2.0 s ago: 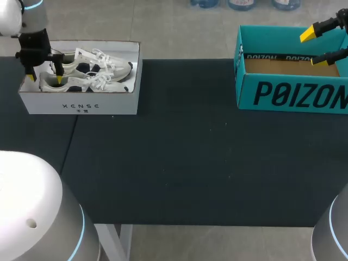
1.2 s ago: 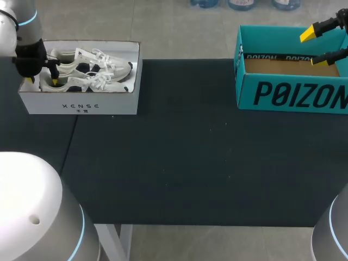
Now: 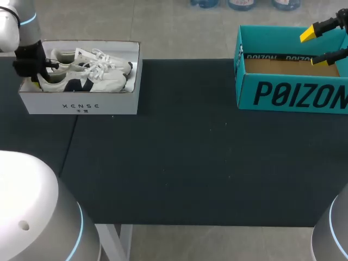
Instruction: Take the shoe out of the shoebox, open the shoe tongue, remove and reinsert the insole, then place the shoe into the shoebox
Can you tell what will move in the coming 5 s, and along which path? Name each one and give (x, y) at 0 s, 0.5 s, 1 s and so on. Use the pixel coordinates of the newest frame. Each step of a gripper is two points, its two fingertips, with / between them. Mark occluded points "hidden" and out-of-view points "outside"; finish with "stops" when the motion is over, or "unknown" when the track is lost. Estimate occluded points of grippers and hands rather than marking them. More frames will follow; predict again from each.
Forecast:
white sneaker with black logo: (83, 81) (82, 63) (108, 65) (132, 93) (156, 122) (172, 136) (177, 140) (178, 139) (179, 144) stops
black insole with white logo: hidden hidden hidden (142, 111) (156, 126) (172, 140) (177, 144) (178, 143) (179, 147) stops
robot's left gripper: (45, 88)/(42, 88) (43, 68)/(40, 68) (59, 63)/(56, 63) (88, 92)/(84, 91) (109, 117)/(105, 116) (126, 128)/(122, 128) (132, 141)/(129, 141) (133, 135)/(129, 134) (135, 141)/(130, 140) (139, 117)/(113, 118) (135, 112)/(108, 119)

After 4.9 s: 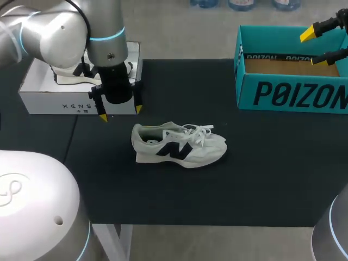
robot's left gripper: (135, 112)/(108, 119) (135, 104)/(111, 119) (124, 103)/(108, 126) (128, 111)/(119, 136) (124, 111)/(117, 135) (122, 121)/(120, 141) (134, 128)/(132, 147) (141, 135)/(138, 154) (147, 136)/(145, 156) (149, 138)/(147, 156) (149, 138)/(147, 156)

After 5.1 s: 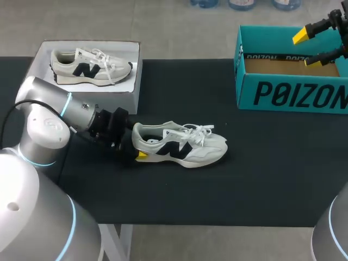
robot's right gripper: (293, 43)/(304, 63) (257, 59)/(276, 75) (218, 84)/(247, 92) (199, 96)/(231, 101) (168, 117)/(199, 117) (152, 129)/(181, 127) (157, 132)/(184, 130) (160, 140)/(186, 135) (171, 134)/(191, 130) (189, 127)/(190, 127) (217, 127)/(218, 127)

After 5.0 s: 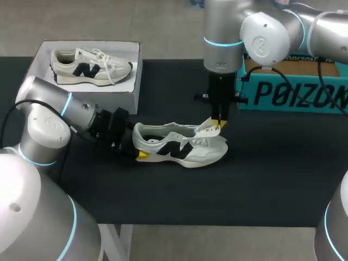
robot's right gripper: (217, 127)/(218, 127) (205, 122)/(218, 124) (180, 118)/(208, 112) (165, 114)/(182, 100) (169, 107)/(170, 105) (164, 129)/(164, 129) (165, 130)/(165, 130) (165, 135)/(165, 135) (167, 143)/(167, 143) (170, 140)/(170, 139) (171, 147)/(173, 138)

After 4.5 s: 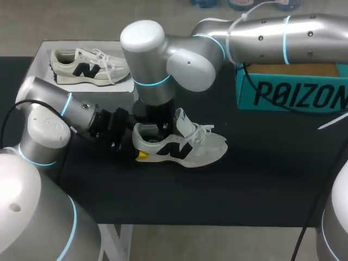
black insole with white logo: (179, 149) (179, 149) (179, 149) (179, 149) (180, 147) (177, 138) (172, 125) (171, 109) (170, 92) (177, 84) (183, 75)
robot's right gripper: (170, 140)/(170, 139) (171, 147)/(173, 138) (171, 152)/(173, 143) (170, 149)/(171, 148) (172, 144)/(172, 143) (178, 131)/(178, 130) (161, 115)/(162, 115) (160, 83)/(161, 82) (169, 81)/(169, 81) (161, 58)/(162, 58) (180, 55)/(181, 54)

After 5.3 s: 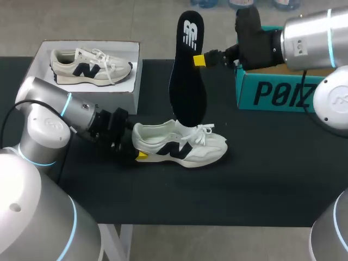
black insole with white logo: (188, 70) (202, 77) (217, 85) (226, 96) (229, 103) (230, 104) stops
robot's left gripper: (149, 138)/(147, 156) (149, 138)/(147, 156) (149, 138)/(147, 156) (149, 138)/(147, 156) (149, 138)/(147, 156) (149, 139)/(147, 156) (147, 138)/(147, 156) (147, 135)/(147, 153) (145, 137)/(147, 154) (145, 131)/(146, 150) (142, 127)/(140, 148)
robot's right gripper: (194, 61)/(195, 61) (201, 71)/(202, 71) (222, 75)/(222, 75) (233, 85)/(234, 85) (237, 93)/(237, 93) (237, 95)/(237, 95) stops

